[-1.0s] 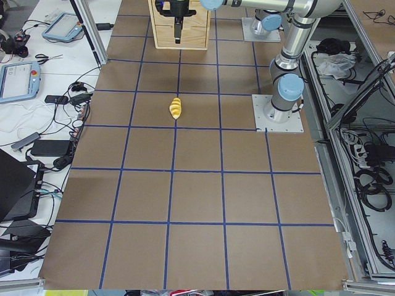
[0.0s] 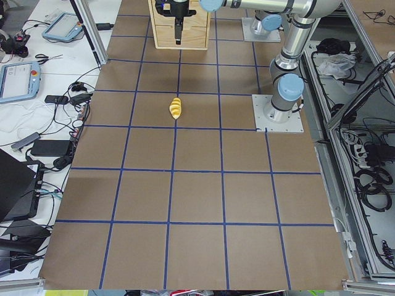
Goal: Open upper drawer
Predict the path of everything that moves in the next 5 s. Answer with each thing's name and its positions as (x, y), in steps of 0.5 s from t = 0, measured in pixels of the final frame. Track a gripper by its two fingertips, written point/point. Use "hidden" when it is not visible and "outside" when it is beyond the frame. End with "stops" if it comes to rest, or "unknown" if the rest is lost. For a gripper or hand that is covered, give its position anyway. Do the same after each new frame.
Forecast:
gripper: (178, 44)/(178, 41) (177, 43)/(177, 40) (176, 42)/(176, 39) (176, 37)/(176, 34) (178, 32)/(178, 29) (179, 28)/(179, 25) (179, 29)/(179, 26) (179, 30)/(179, 26) (178, 30)/(178, 27) stops

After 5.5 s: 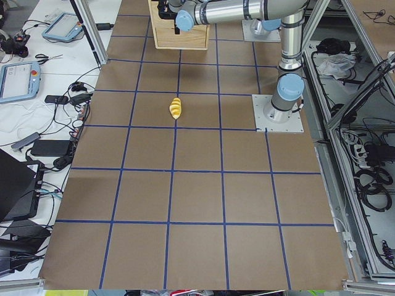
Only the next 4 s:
wooden drawer with black handle: (180, 10) (180, 11) (180, 12) (179, 14) (179, 17) (179, 20) (179, 23) stops
gripper: (177, 34)/(177, 31) (175, 37)/(175, 34) (173, 41)/(173, 38) (173, 43)/(173, 40) (173, 45)/(173, 42) (173, 47)/(173, 44) (173, 49)/(173, 46) (173, 50)/(173, 47) (178, 49)/(178, 46)

